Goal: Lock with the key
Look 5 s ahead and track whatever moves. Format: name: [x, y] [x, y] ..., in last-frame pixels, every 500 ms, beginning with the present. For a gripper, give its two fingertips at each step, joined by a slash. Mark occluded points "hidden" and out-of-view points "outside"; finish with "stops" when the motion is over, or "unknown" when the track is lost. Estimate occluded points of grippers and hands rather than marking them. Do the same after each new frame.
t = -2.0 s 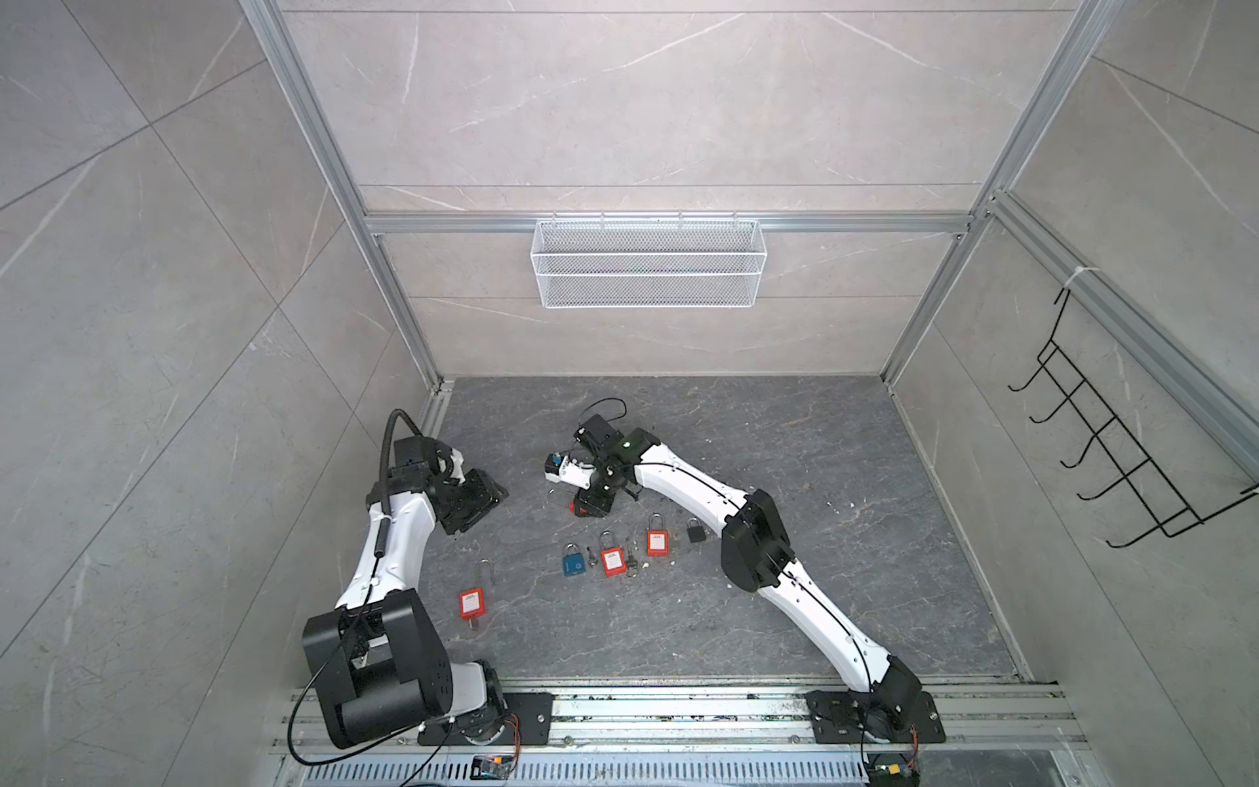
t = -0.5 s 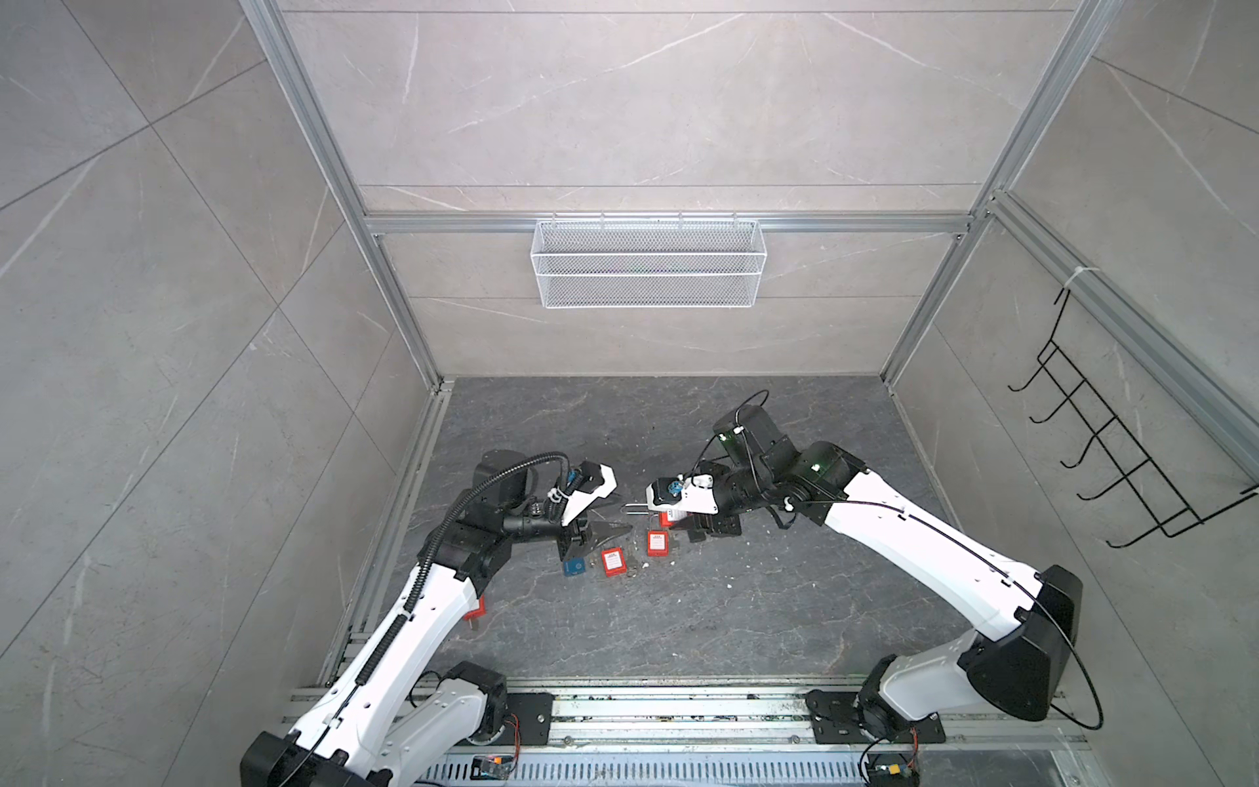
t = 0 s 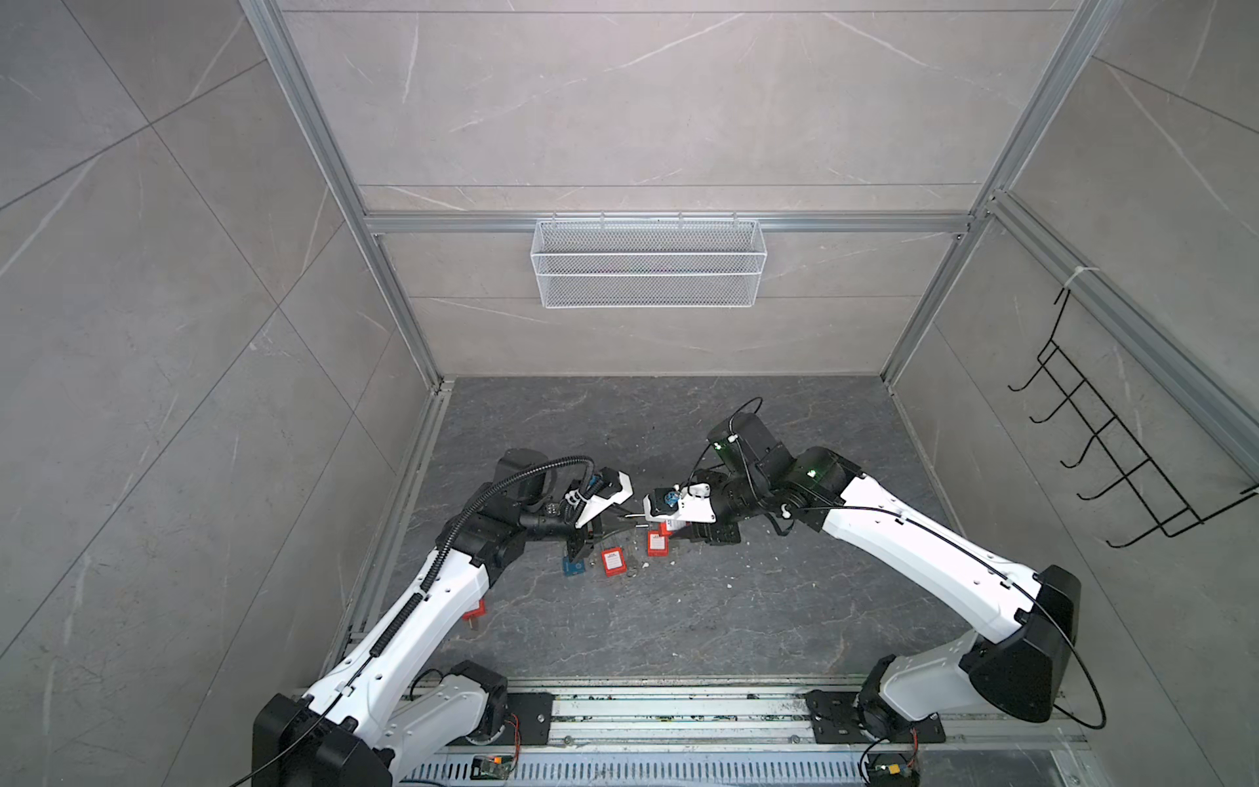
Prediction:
red padlock: [663, 525] [667, 529] [671, 532] [675, 536] [678, 540] [679, 545] [687, 545] [693, 545] stops
robot's left gripper: [633, 519]/[635, 525] [638, 525]/[638, 526] [639, 533]/[639, 534] [644, 537]/[644, 537] [651, 543]/[651, 544] [662, 551]/[662, 552] stops
robot's right gripper: [672, 535]/[668, 512] [672, 544]/[668, 493] [684, 532]/[680, 500] [688, 548]/[684, 530] [690, 549]/[687, 538] [689, 555]/[686, 544] [685, 557]/[681, 533] [726, 569]/[719, 524] [723, 564]/[719, 534] [720, 557]/[719, 524] [730, 566]/[726, 545]

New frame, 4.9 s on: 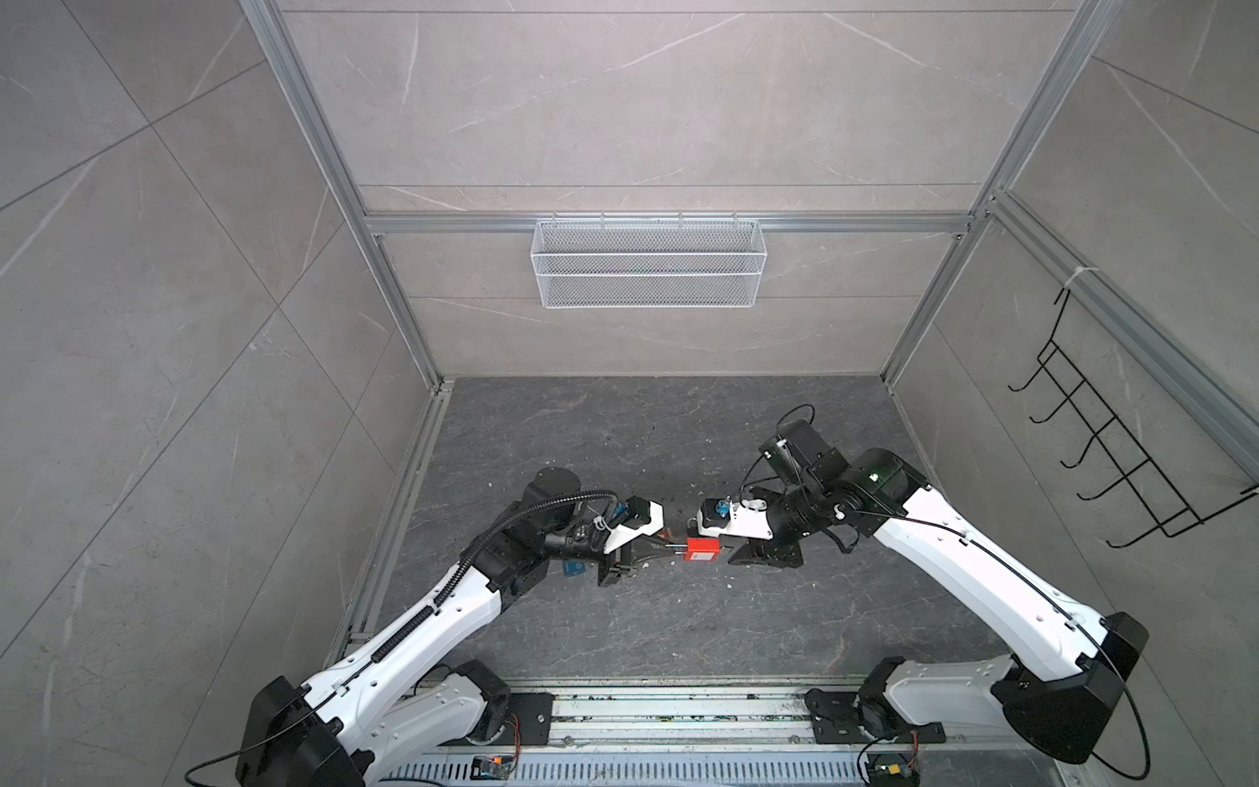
robot's right gripper: [732, 562]/[728, 538] [724, 562]/[723, 560] [718, 564]/[718, 563] [711, 553]/[711, 553] [719, 550]/[719, 549] [729, 566]/[725, 541] [722, 558]/[719, 539] [714, 551]/[714, 550] [710, 557]/[710, 556] [710, 553]/[710, 552] [736, 552]/[736, 551]

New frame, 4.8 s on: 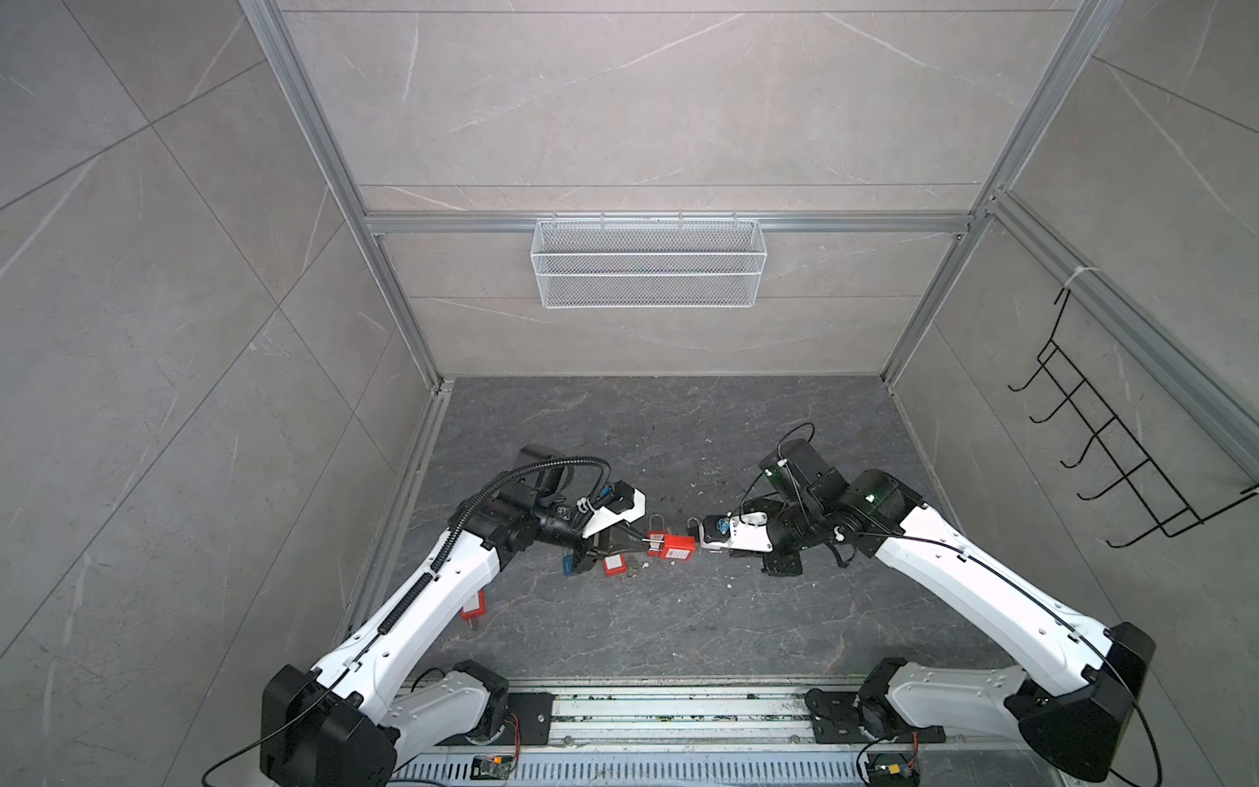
red padlock: [675, 545] [675, 541] [689, 564] [698, 575] stops
robot's left gripper: [647, 547]/[647, 547] [652, 539]/[652, 539] [672, 553]/[672, 554] [688, 561]/[688, 561] [698, 560]/[698, 560] [701, 544]/[702, 568] [680, 481]/[690, 512] [618, 486]/[643, 515] [598, 492]/[627, 517] [575, 486]/[619, 510] [524, 506]/[574, 504]
robot's right gripper: [733, 554]/[733, 553] [748, 533]/[748, 532] [776, 507]/[777, 507] [785, 534]/[786, 534] [778, 566]/[779, 566] [772, 575]/[773, 575] [734, 592]/[735, 592] [726, 588]/[726, 588] [715, 595]/[717, 595] [718, 590]/[728, 589] [715, 565]/[747, 560]

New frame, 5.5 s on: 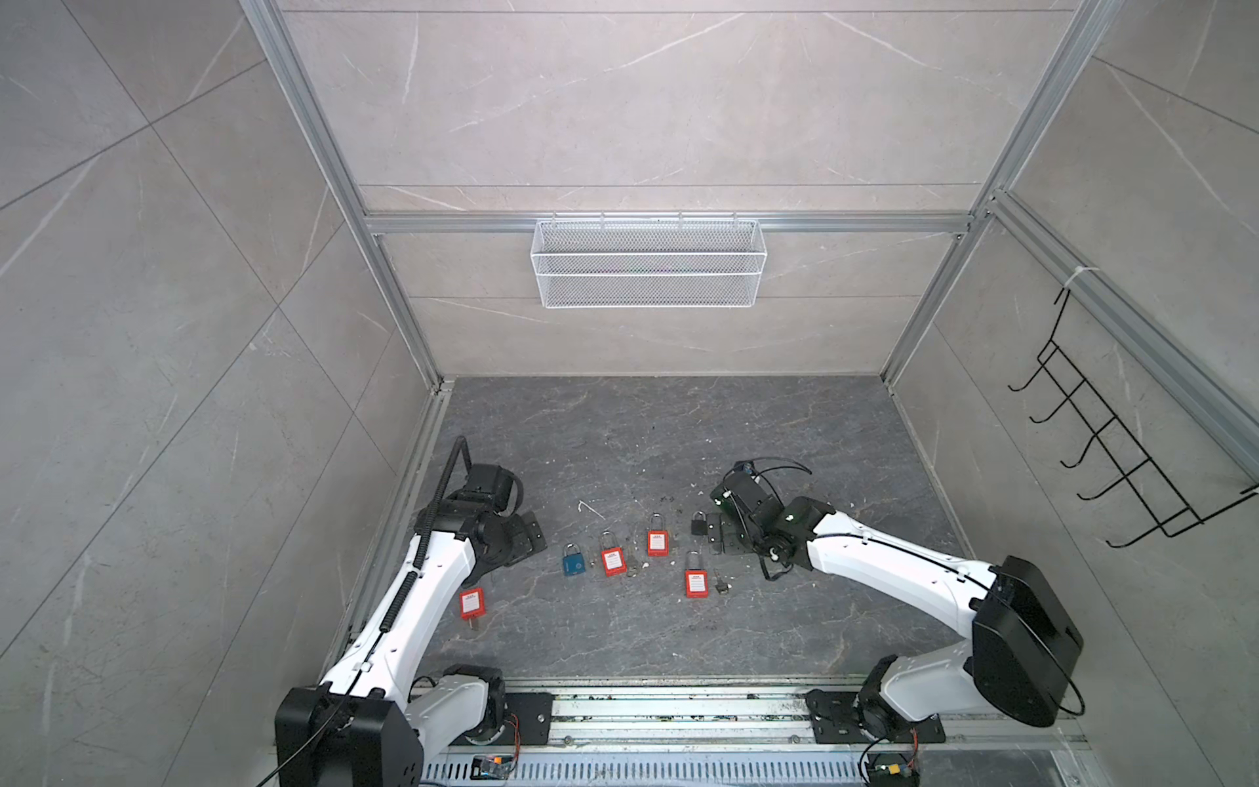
red padlock: [472, 602] [472, 602] [472, 602] [475, 601] [478, 600] [481, 599] [496, 587] stops
robot's left gripper: [484, 568]/[533, 542] [465, 599]/[511, 569] [466, 608]/[512, 580] [508, 586]/[547, 553] [456, 592]/[499, 557] [468, 612]/[510, 577] [499, 600]/[537, 563] [490, 600]/[520, 565] [494, 597]/[513, 569] [497, 604]/[512, 578] [506, 602]/[515, 583]
robot's right gripper: [715, 529]/[765, 524] [718, 524]/[768, 520] [720, 524]/[768, 517] [719, 525]/[765, 518] [714, 529]/[759, 521] [714, 529]/[759, 522] [713, 533]/[754, 524] [706, 537]/[743, 524] stops

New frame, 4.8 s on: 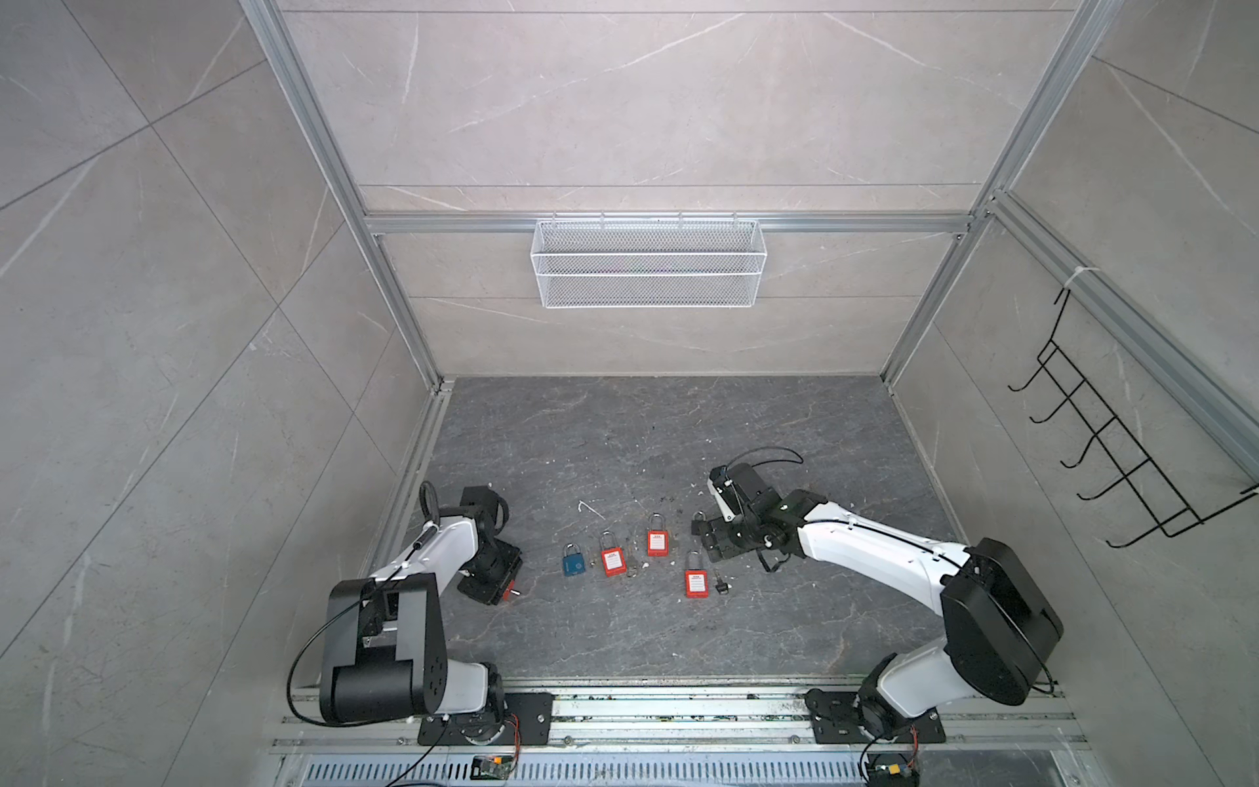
red padlock: [500, 588] [512, 586] [525, 584] [525, 584] hidden hidden hidden [608, 537] [652, 545] [687, 552] [687, 557]
robot's left gripper: [500, 599]/[511, 580] [526, 604]/[535, 584] [509, 573]/[529, 540] [452, 561]/[469, 525] [444, 557]/[459, 520] [443, 557]/[458, 520] [440, 549]/[456, 512] [479, 505]/[502, 481] [583, 498]/[599, 508] [633, 528]/[638, 553] [654, 545]/[656, 562]
robot's right gripper: [704, 542]/[740, 529] [703, 544]/[738, 531] [671, 555]/[699, 536] [564, 597]/[578, 561] [513, 594]/[524, 557] [523, 595]/[531, 567] [533, 592]/[537, 573] [614, 554]/[617, 532] [677, 548]/[678, 523] [697, 560]/[697, 535] [695, 565]/[694, 540]

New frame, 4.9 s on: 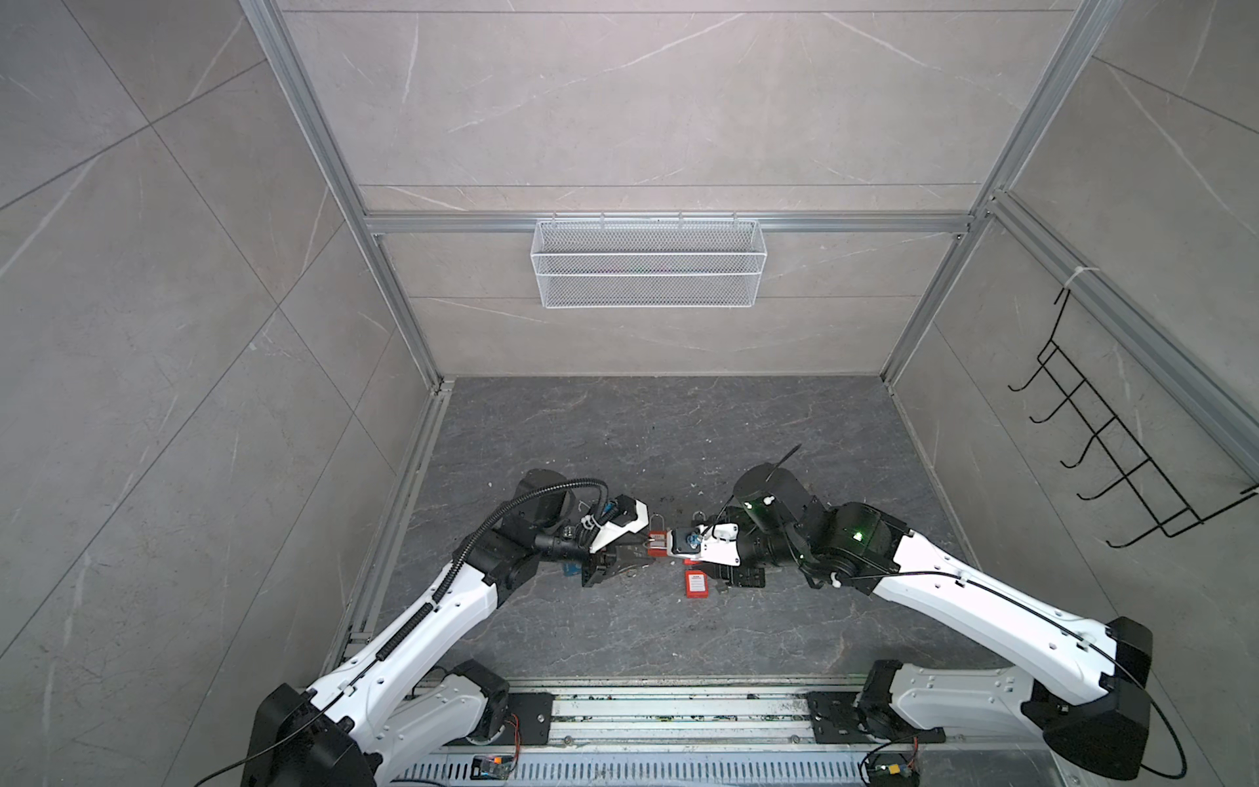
red padlock: [687, 557] [687, 558] [688, 562] [692, 566] [696, 571] [700, 574] stops
robot's left gripper: [650, 543]/[652, 561] [658, 550]/[658, 551] [662, 556]/[662, 556] [668, 569]/[668, 569] [670, 575]/[670, 576] [680, 580]/[680, 581] stops
robot's right gripper: [695, 565]/[695, 539] [695, 568]/[694, 542] [706, 574]/[705, 531] [709, 577]/[707, 555] [708, 578]/[706, 565] [706, 582]/[704, 570] [705, 584]/[702, 552] [740, 585]/[737, 544] [734, 575]/[735, 539] [745, 582]/[744, 548] [738, 587]/[736, 573]

